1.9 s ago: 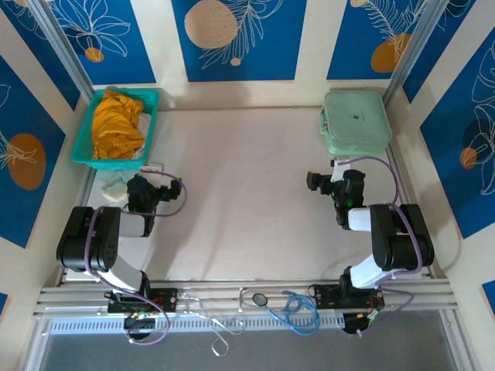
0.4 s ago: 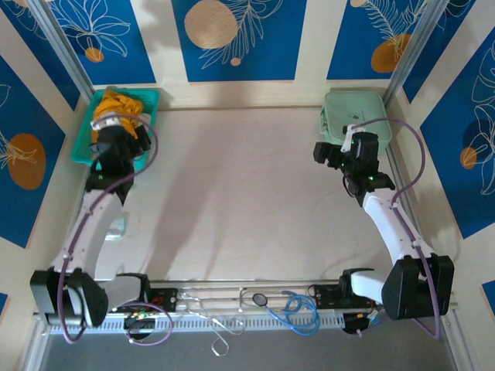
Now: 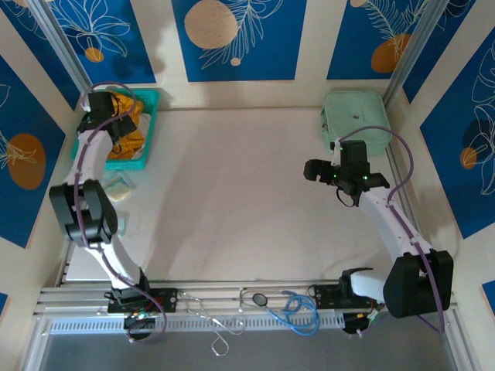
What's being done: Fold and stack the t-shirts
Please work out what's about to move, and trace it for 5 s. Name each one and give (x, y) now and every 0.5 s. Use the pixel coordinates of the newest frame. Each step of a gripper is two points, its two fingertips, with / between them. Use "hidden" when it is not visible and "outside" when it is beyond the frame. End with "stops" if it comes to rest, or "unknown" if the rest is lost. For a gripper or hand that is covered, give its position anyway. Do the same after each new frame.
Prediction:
orange t-shirt: (117, 126) (117, 126) (118, 127) (121, 127) (135, 130) (168, 142) (230, 189) (231, 189) (232, 189) (239, 191) (248, 192)
robot's left gripper: (98, 139)/(123, 126) (102, 146)/(122, 131) (112, 134)/(117, 131) (122, 129)/(122, 129) (147, 101)/(147, 101) (213, 138)/(214, 138) (264, 174)/(275, 176) (240, 163)/(268, 168) (193, 191)/(220, 190) (183, 194)/(208, 188) (180, 191)/(204, 184)
robot's right gripper: (310, 169)/(335, 172) (305, 176)/(330, 177) (302, 179)/(321, 179) (309, 172)/(328, 172) (321, 172)/(342, 173) (322, 174)/(343, 176) (325, 174)/(348, 176) (313, 182)/(333, 186) (262, 198)/(280, 201) (256, 186)/(257, 186) (279, 162)/(280, 162)

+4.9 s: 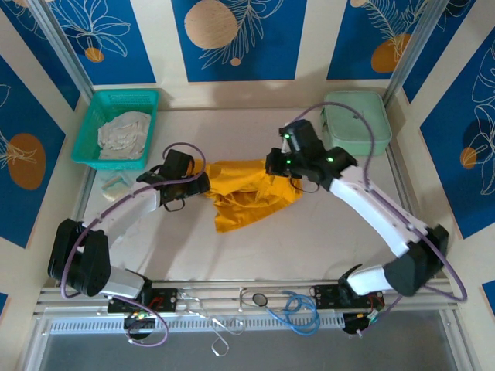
orange t-shirt: (244, 189) (265, 201) (267, 201) (247, 181) (225, 163) (232, 172) (248, 180) (253, 184) stops
robot's left gripper: (178, 191)/(203, 184) (191, 181)/(216, 174) (216, 173)/(221, 172) (200, 146)/(200, 146) (171, 136)/(171, 136) (246, 188)/(246, 188) (288, 234)/(301, 242) (249, 196)/(275, 210) (179, 209)/(205, 203) (192, 204)/(208, 198) (197, 173)/(197, 173)
robot's right gripper: (269, 163)/(270, 164) (294, 169)/(294, 169) (296, 175)/(296, 175) (296, 163)/(297, 163) (246, 92)/(247, 92) (261, 115)/(261, 115) (272, 127)/(272, 127) (282, 143)/(297, 145) (264, 178)/(284, 181) (263, 185)/(273, 185) (291, 176)/(292, 176)

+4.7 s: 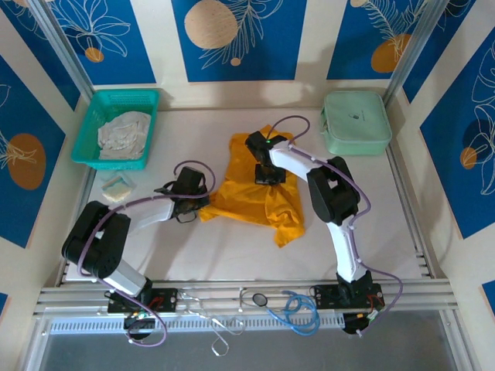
orange t-shirt: (256, 184) (256, 185) (256, 185) (257, 185) (256, 184) (256, 184) (264, 185) (276, 189) (292, 201) (294, 204) (295, 206)
robot's left gripper: (202, 199)/(202, 198) (195, 156)/(196, 156) (199, 180)/(199, 180) (203, 169)/(204, 169) (204, 164)/(205, 164) (199, 161)/(200, 161) (200, 159)/(200, 159) (233, 181)/(234, 182) (287, 223)/(288, 223) (280, 207)/(304, 220) (224, 205)/(245, 206)
robot's right gripper: (273, 183)/(273, 183) (299, 176)/(300, 176) (291, 191)/(310, 197) (264, 228)/(280, 229) (261, 229)/(270, 230) (291, 217)/(292, 217) (338, 201)/(338, 201) (356, 209)/(356, 209) (364, 203)/(364, 204) (354, 200)/(364, 206) (293, 194)/(313, 199)

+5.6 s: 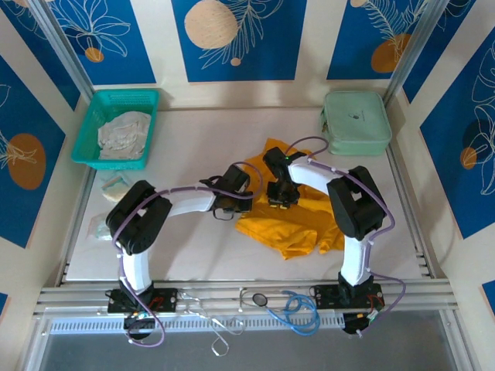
orange t-shirt: (295, 206) (281, 203) (284, 205) (291, 209) (289, 210) (289, 210) (289, 210) (289, 210) (280, 208) (279, 203) (282, 197)
robot's left gripper: (248, 206)/(248, 206) (242, 167)/(242, 167) (244, 171)/(245, 171) (292, 235)/(305, 247) (261, 200)/(282, 210) (254, 202)/(269, 202) (257, 206)/(271, 205) (265, 206)/(266, 206) (241, 181)/(241, 181) (219, 168)/(219, 168) (190, 135)/(190, 135)
robot's right gripper: (277, 205)/(282, 206) (284, 201)/(298, 204) (292, 207)/(299, 209) (327, 189)/(337, 195) (330, 193)/(340, 199) (329, 194)/(338, 200) (329, 196)/(338, 201) (328, 197)/(337, 202) (311, 200)/(324, 206) (306, 203)/(307, 204) (337, 201)/(338, 201)

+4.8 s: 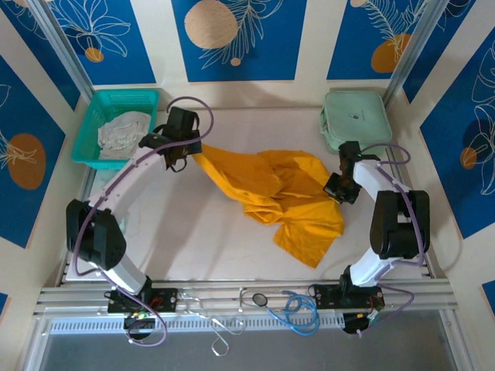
orange t-shirt: (282, 198) (282, 196) (282, 195) (282, 195) (282, 195) (281, 194) (278, 194) (273, 194) stops
robot's left gripper: (189, 142)/(189, 142) (196, 133)/(197, 133) (181, 131)/(208, 131) (219, 190)/(238, 188) (227, 192)/(245, 190) (233, 189)/(236, 189) (219, 186)/(219, 186) (176, 175)/(176, 175) (196, 156)/(199, 156) (180, 170)/(202, 171) (177, 188)/(192, 187)
robot's right gripper: (334, 199)/(334, 199) (335, 206)/(336, 206) (331, 203)/(339, 207) (328, 199)/(337, 203) (325, 201)/(334, 205) (322, 198)/(331, 203) (319, 208)/(322, 210) (326, 202)/(326, 202) (320, 201)/(328, 203) (319, 192)/(329, 195) (317, 193)/(326, 196)

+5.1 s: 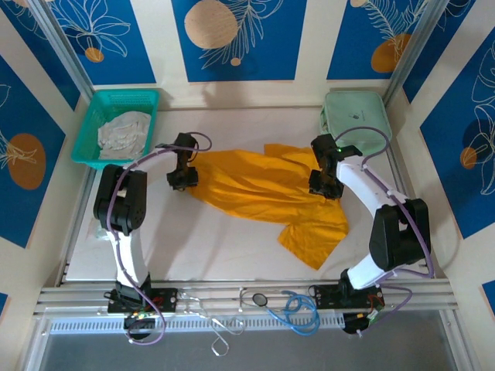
orange t-shirt: (271, 193) (259, 197) (251, 200) (249, 201) (250, 198) (248, 192) (248, 193) (246, 194) (240, 197) stops
robot's left gripper: (182, 187)/(190, 186) (178, 186)/(178, 186) (162, 198)/(182, 199) (168, 200)/(190, 201) (188, 180)/(207, 182) (191, 165)/(214, 167) (169, 182)/(187, 183) (181, 200)/(184, 200) (170, 221)/(174, 221) (166, 214)/(180, 213) (183, 208)/(195, 208)
robot's right gripper: (318, 193)/(326, 195) (319, 194)/(326, 196) (316, 194)/(323, 196) (313, 195)/(319, 196) (306, 196)/(311, 197) (306, 191)/(312, 192) (305, 191)/(311, 192) (313, 195)/(319, 197) (301, 164)/(311, 165) (275, 143)/(288, 141) (269, 148)/(271, 147)

